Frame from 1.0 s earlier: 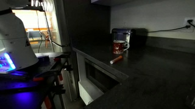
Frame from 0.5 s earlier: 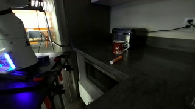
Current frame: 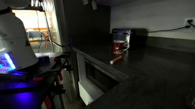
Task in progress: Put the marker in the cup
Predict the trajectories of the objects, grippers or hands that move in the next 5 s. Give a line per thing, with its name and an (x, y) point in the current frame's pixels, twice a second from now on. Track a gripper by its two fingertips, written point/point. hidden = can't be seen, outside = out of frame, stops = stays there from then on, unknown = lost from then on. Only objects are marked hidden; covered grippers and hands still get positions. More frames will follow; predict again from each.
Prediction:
gripper: (88, 5)/(96, 9) (103, 27)/(113, 28) (110, 40)/(123, 40) (113, 40)/(127, 39) (113, 40)/(128, 40) (109, 47)/(124, 48) (102, 51)/(115, 53) (102, 55)/(116, 59) (107, 60)/(117, 62) (111, 63)/(114, 64) (114, 63)/(118, 64)

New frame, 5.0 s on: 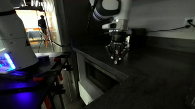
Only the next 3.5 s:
orange marker with white cap: (116, 60) (126, 51) (128, 46) (125, 43) (122, 40) (120, 40) hidden hidden
gripper: (114, 63)/(118, 64) (128, 54)/(131, 53) (137, 38)/(140, 36) (131, 36)/(134, 34) (125, 39)/(128, 37) (123, 41)/(124, 39) (121, 40)/(124, 38) (120, 40)/(128, 34)

